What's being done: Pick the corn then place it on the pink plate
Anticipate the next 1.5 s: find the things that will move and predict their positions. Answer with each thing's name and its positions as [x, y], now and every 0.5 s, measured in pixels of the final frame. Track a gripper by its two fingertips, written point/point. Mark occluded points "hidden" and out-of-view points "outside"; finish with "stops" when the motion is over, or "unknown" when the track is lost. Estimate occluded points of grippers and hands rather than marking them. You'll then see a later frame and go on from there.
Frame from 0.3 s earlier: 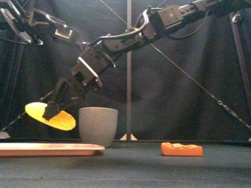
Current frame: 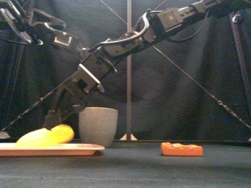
yellow corn cob: [45, 137] [35, 140] stops
right gripper: [46, 129]/[57, 128] [76, 93]/[81, 96] [109, 61]/[110, 68] [161, 13]/[156, 27]

